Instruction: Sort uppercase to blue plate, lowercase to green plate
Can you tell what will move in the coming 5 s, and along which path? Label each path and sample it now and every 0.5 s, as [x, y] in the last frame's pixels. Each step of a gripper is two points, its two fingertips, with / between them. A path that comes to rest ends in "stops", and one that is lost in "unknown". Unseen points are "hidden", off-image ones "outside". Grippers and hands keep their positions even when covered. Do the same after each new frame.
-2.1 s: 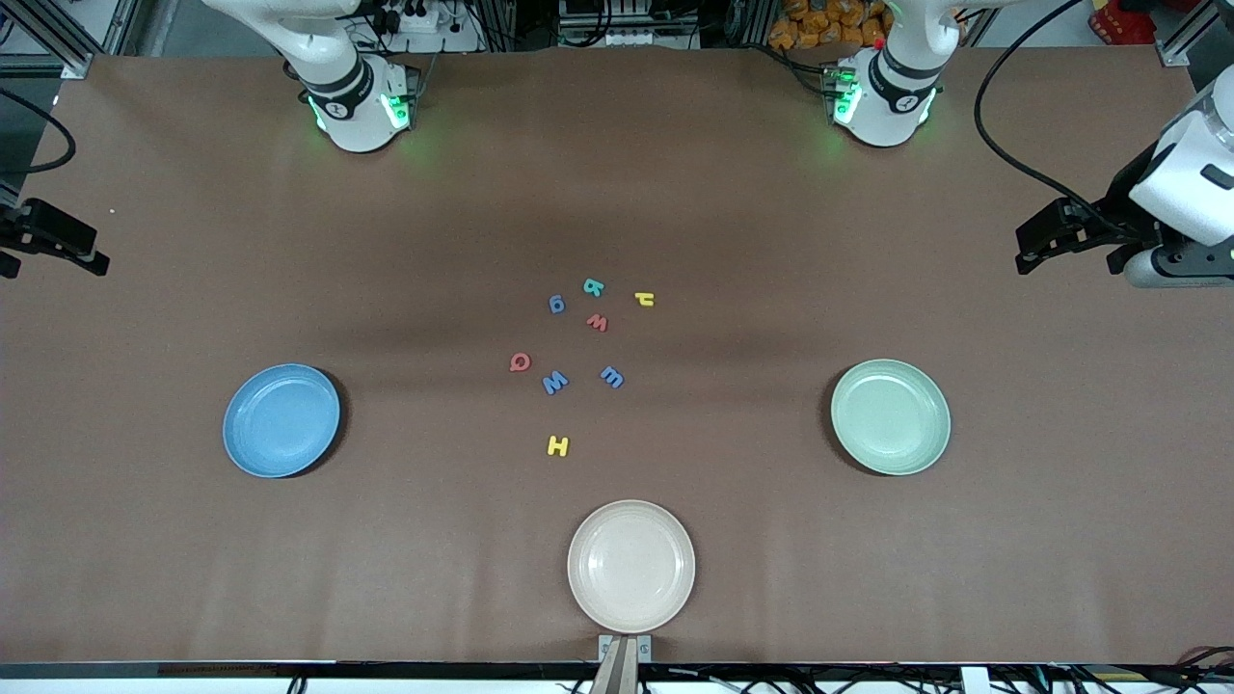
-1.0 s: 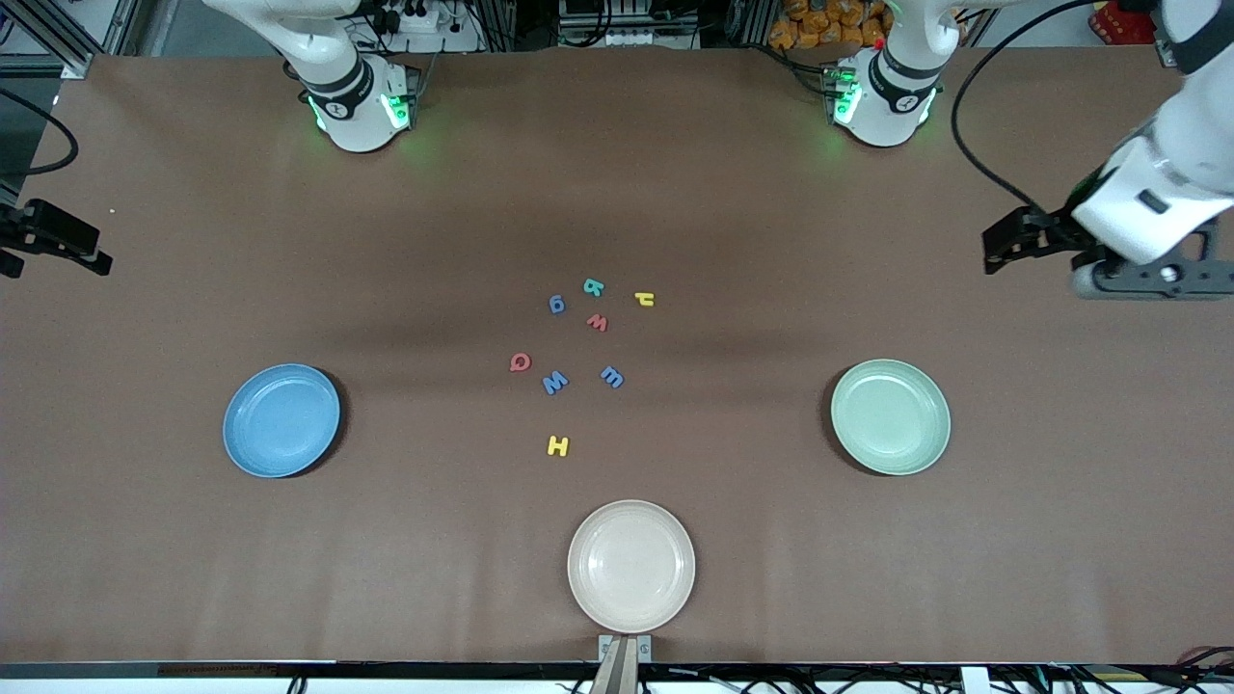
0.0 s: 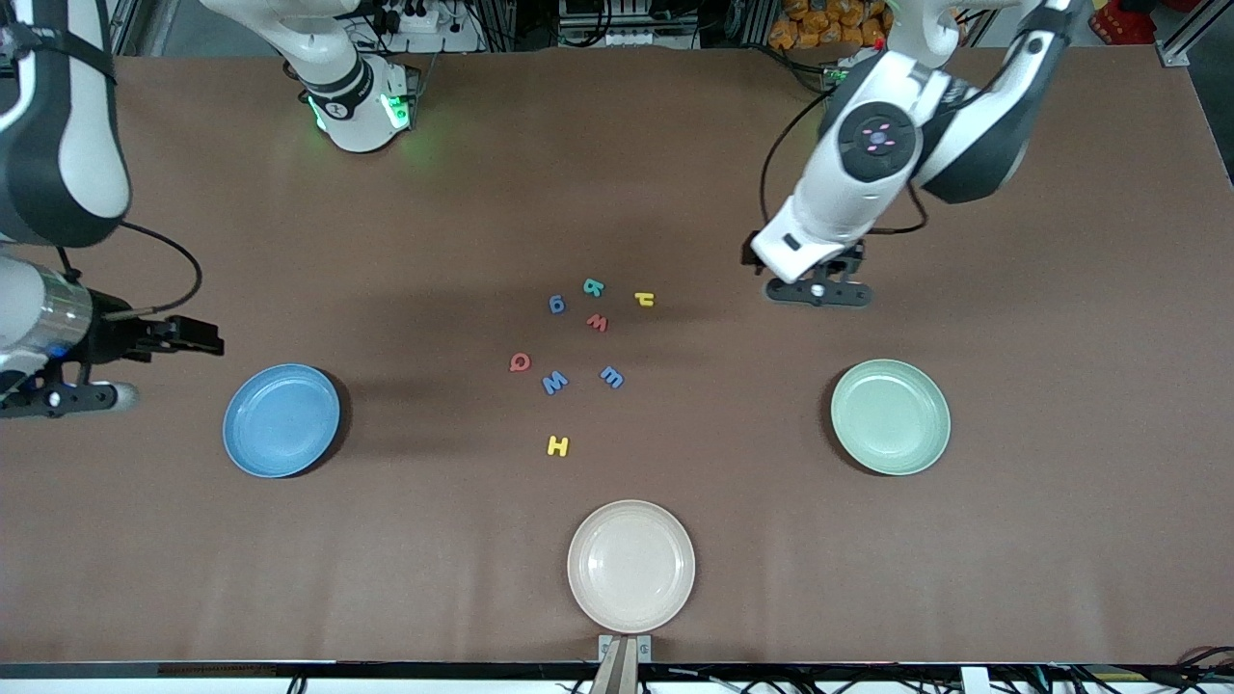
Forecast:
robot's left gripper: [758, 271]/[819, 275] [678, 262]/[730, 263] [642, 276]/[684, 276] [624, 289]/[663, 288] [623, 298]/[660, 298] [627, 301]/[662, 303] stops
robot's right gripper: [153, 355]/[220, 349] [264, 398]/[325, 385] [349, 406]/[405, 400] [382, 392]/[436, 392] [446, 366]/[497, 376] [469, 359]/[515, 375] [491, 350]/[535, 368] [492, 349]/[536, 366] [492, 349]/[536, 366] [493, 349]/[534, 367] [508, 359]/[526, 367]

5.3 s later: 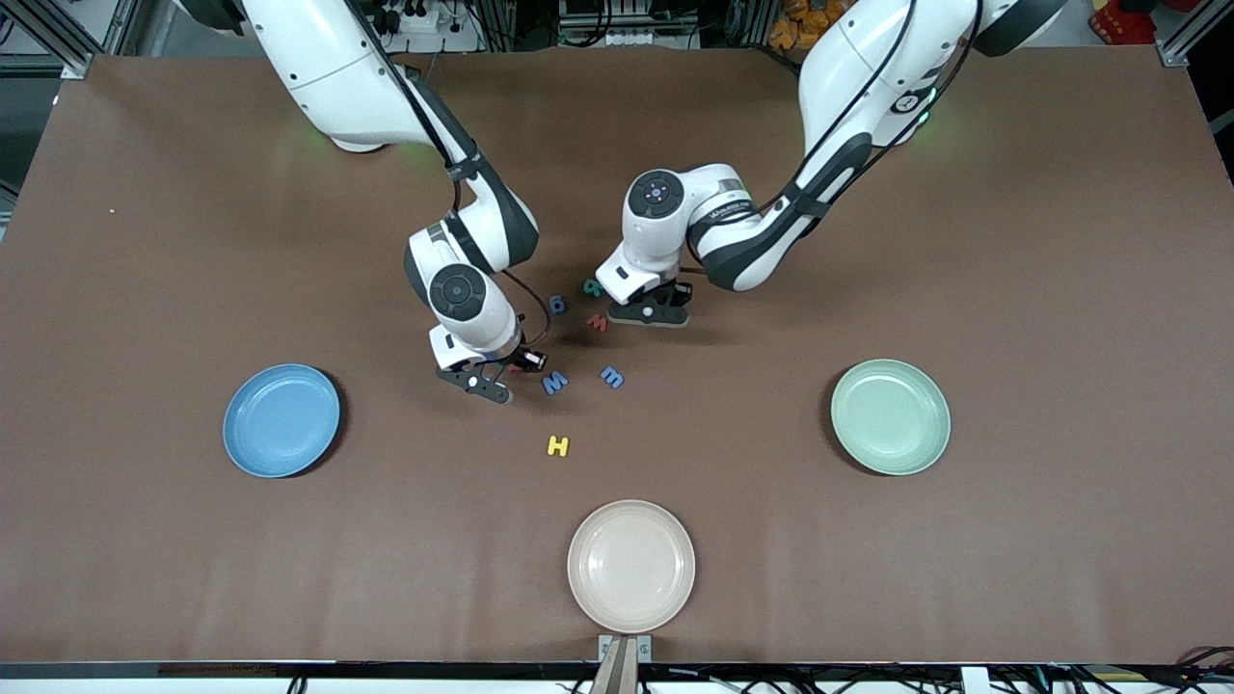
red uppercase letter Q: [519, 360] hidden hidden hidden hidden hidden hidden [303, 405] stops
robot's left gripper: [638, 311]/[657, 312] [692, 356]/[713, 355] [800, 394]/[822, 393] [885, 410]/[906, 413] [862, 412]/[908, 420] [768, 392]/[822, 399] [683, 380]/[736, 371] [635, 389]/[683, 370] [608, 392]/[652, 369] [600, 392]/[643, 368] [596, 391]/[638, 367]
robot's right gripper: [509, 359]/[526, 366] [469, 382]/[486, 388] [374, 404]/[393, 406] [296, 409]/[316, 407] [264, 412]/[314, 405] [323, 411]/[374, 404] [367, 413]/[420, 407] [437, 429]/[488, 433] [496, 435]/[545, 447] [525, 441]/[571, 455] [539, 435]/[581, 447]

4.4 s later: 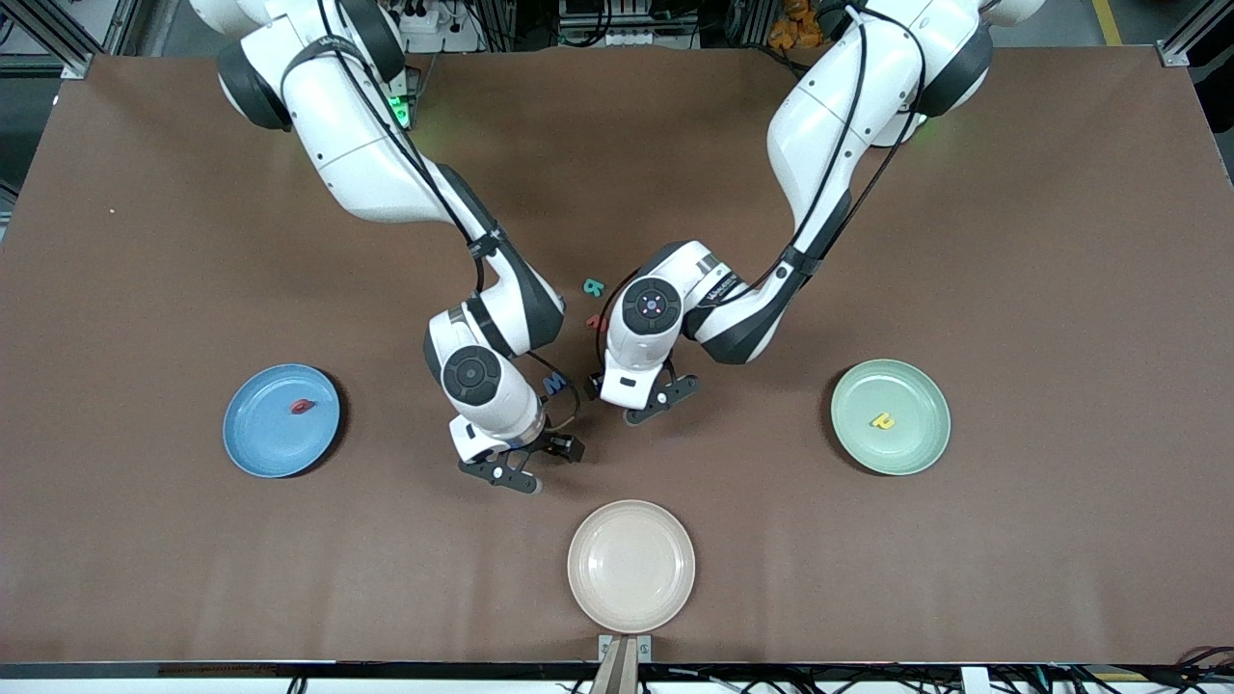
yellow uppercase letter H: hidden [555, 446] [518, 453] [480, 461] [441, 468] [362, 450] [305, 434] [297, 426] [297, 426] [297, 426] hidden
robot's left gripper: [601, 392]/[644, 368] [596, 391]/[638, 367] [596, 392]/[638, 368] [594, 390]/[634, 367] [590, 384]/[627, 363] [595, 384]/[625, 367] [602, 384]/[622, 372] [604, 383]/[618, 375] [612, 381]/[624, 374] [657, 394]/[671, 388] [761, 414]/[777, 411]
robot's right gripper: [522, 442]/[569, 457] [538, 434]/[583, 447] [551, 444]/[569, 447] [510, 460]/[528, 464] [430, 462]/[449, 463] [325, 456]/[346, 451] [282, 432]/[301, 426] [269, 416]/[303, 405] [268, 417]/[319, 402] [290, 416]/[340, 401] [358, 410]/[409, 396]

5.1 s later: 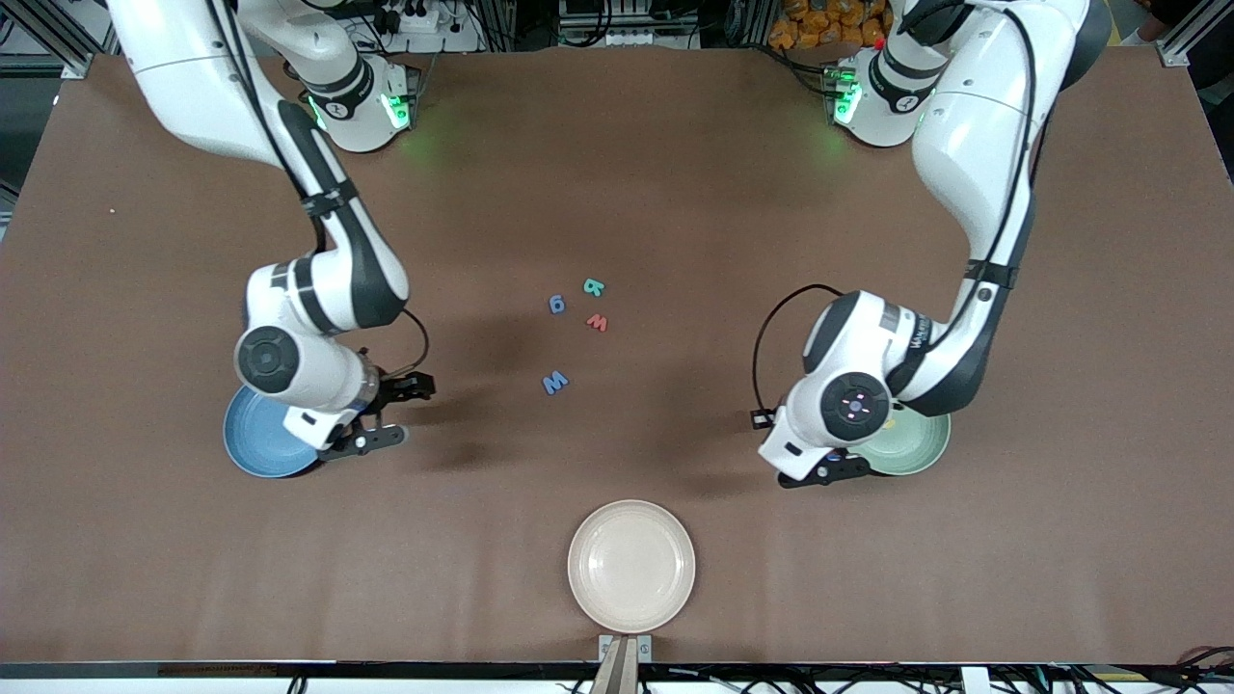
blue uppercase letter M: [555, 382] [555, 382] [555, 382] hidden hidden hidden hidden hidden hidden [270, 417] [283, 409]
robot's left gripper: [779, 417]/[795, 414] [847, 407]/[864, 406] [876, 403]/[892, 403] [873, 398]/[893, 397] [859, 405]/[913, 405] [844, 391]/[904, 395] [833, 379]/[897, 385] [752, 335]/[814, 340] [652, 294]/[709, 300] [606, 297]/[658, 303] [577, 295]/[626, 308]
robot's right gripper: [376, 406]/[428, 394] [476, 395]/[526, 386] [520, 390]/[569, 379] [531, 389]/[578, 374] [532, 388]/[578, 373] [550, 384]/[572, 376] [524, 406]/[544, 400] [413, 445]/[436, 442] [297, 445]/[320, 440] [255, 398]/[287, 391] [266, 410]/[313, 397]

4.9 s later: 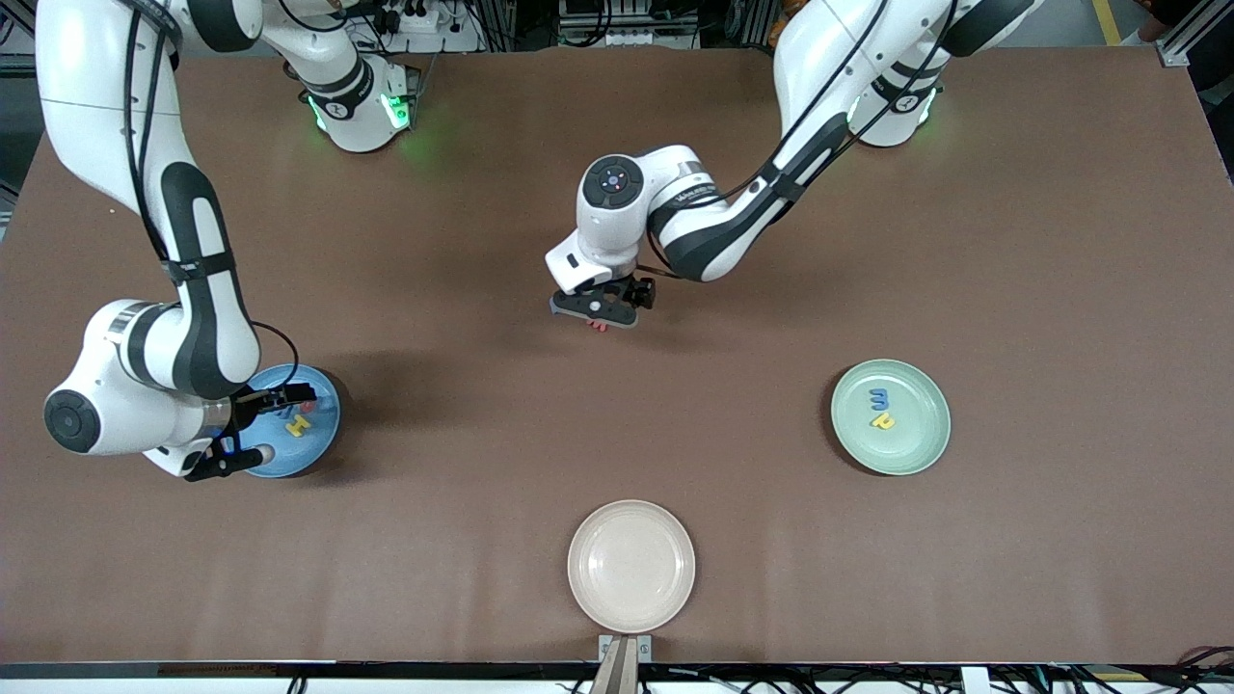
robot's left gripper: [580, 296]/[630, 308] [576, 305]/[622, 317] [576, 310]/[619, 322] [575, 316]/[616, 327] [577, 319]/[615, 329] [579, 320]/[614, 329] [581, 322]/[611, 330] [585, 327]/[605, 333] [628, 385]/[650, 390] [772, 427]/[795, 434] [862, 408]/[884, 413]
robot's right gripper: [263, 406]/[310, 394] [286, 418]/[334, 402] [292, 417]/[339, 401] [293, 417]/[341, 401] [297, 418]/[345, 401] [302, 418]/[350, 400] [304, 417]/[352, 400] [310, 416]/[358, 400] [316, 414]/[364, 399] [377, 402]/[426, 389] [441, 393]/[490, 372]

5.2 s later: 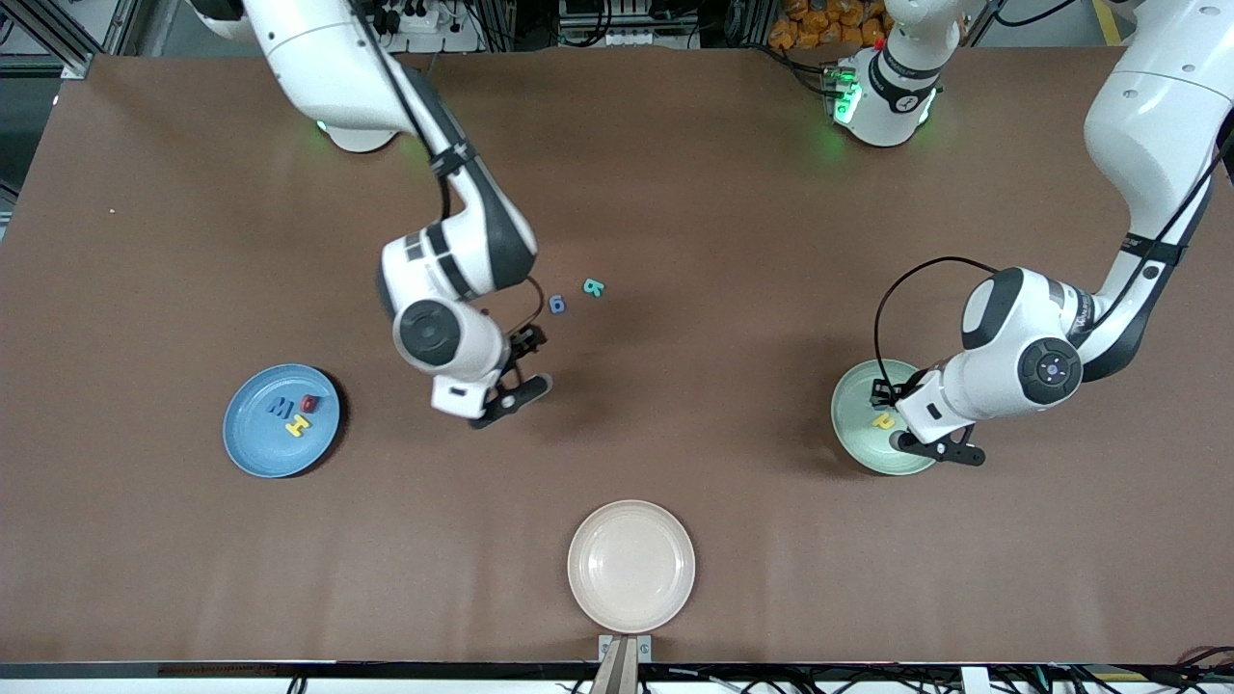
robot's left gripper: [876, 403]/[898, 407] [880, 404]/[934, 416] [894, 386]/[956, 399] [904, 356]/[972, 366] [932, 334]/[1008, 340] [939, 332]/[1014, 337] [936, 333]/[1010, 338] [903, 325]/[972, 332] [853, 313]/[919, 318] [812, 299]/[877, 304] [666, 277]/[724, 272]
robot's right gripper: [484, 375]/[530, 348] [529, 343]/[568, 309] [569, 299]/[599, 262] [574, 296]/[600, 258] [581, 300]/[605, 263] [580, 300]/[604, 263] [583, 302]/[606, 265] [592, 300]/[600, 285] [569, 321]/[577, 310] [479, 361]/[491, 351] [350, 400]/[366, 392]

